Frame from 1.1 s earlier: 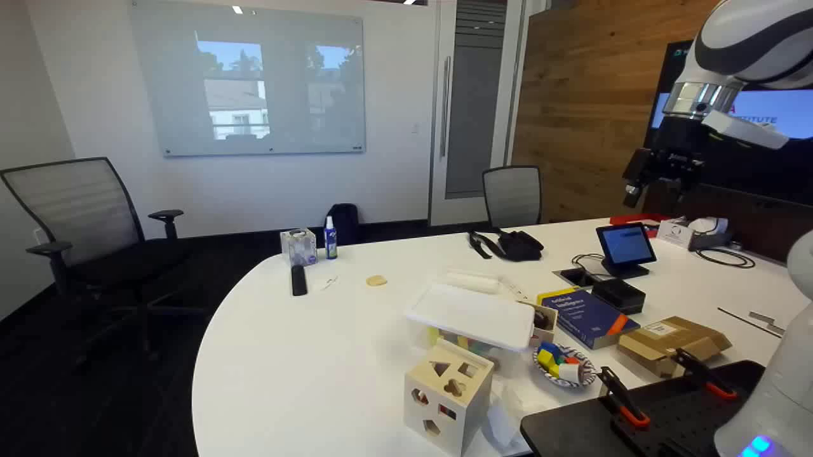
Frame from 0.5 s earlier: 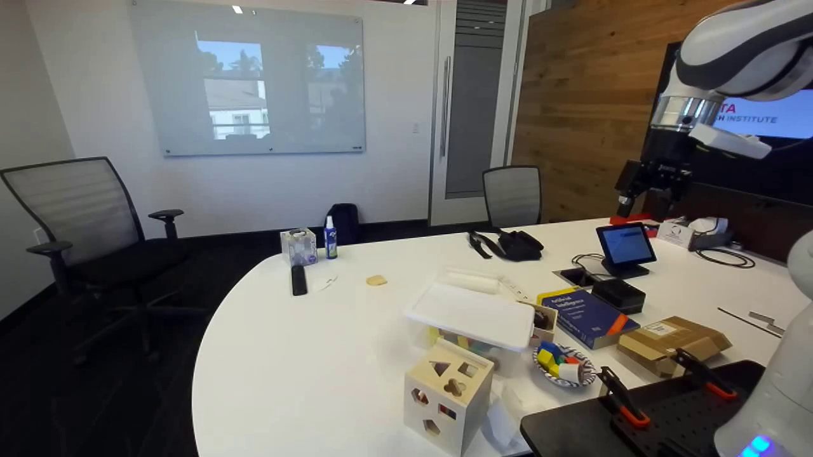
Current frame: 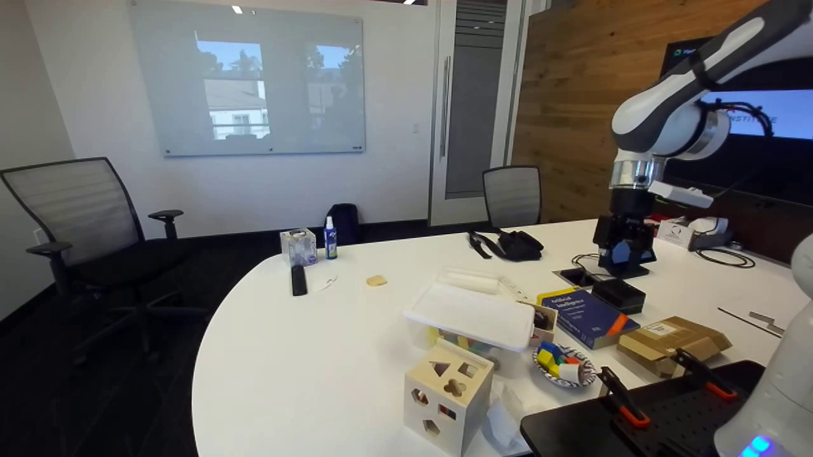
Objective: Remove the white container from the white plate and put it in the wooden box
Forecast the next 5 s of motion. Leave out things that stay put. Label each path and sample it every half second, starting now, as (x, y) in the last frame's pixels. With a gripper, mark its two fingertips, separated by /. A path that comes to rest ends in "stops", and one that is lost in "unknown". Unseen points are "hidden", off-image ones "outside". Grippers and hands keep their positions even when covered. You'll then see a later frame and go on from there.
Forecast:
small white cylindrical container: (570, 372) (570, 372) (570, 372) (570, 372) (570, 372) (572, 370) (574, 365) (577, 355) (578, 331) (579, 307) (570, 291)
gripper: (629, 269)/(604, 267) (623, 309)/(597, 307) (616, 331)/(590, 331) (599, 345)/(575, 344) (591, 363)/(568, 363) (584, 370)/(562, 371) (576, 378)/(565, 379) (568, 375)/(567, 375) (568, 356)/(567, 355) (577, 321)/(575, 321) (563, 305)/(561, 305)

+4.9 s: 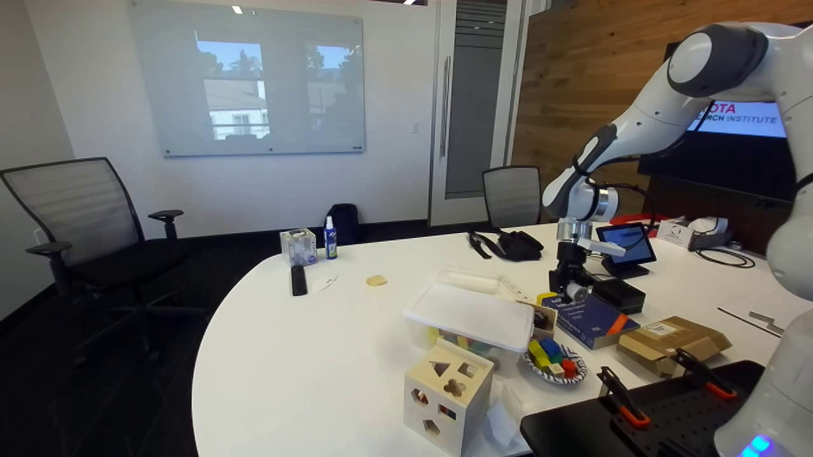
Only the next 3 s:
small white cylindrical container: (575, 292) (557, 290) (543, 297) (540, 318) stops
gripper: (567, 307)/(566, 307) (548, 305)/(547, 304) (537, 310)/(533, 309) (544, 308)/(528, 306) (546, 304)/(526, 301) (555, 289)/(535, 286) (570, 278)/(550, 277)

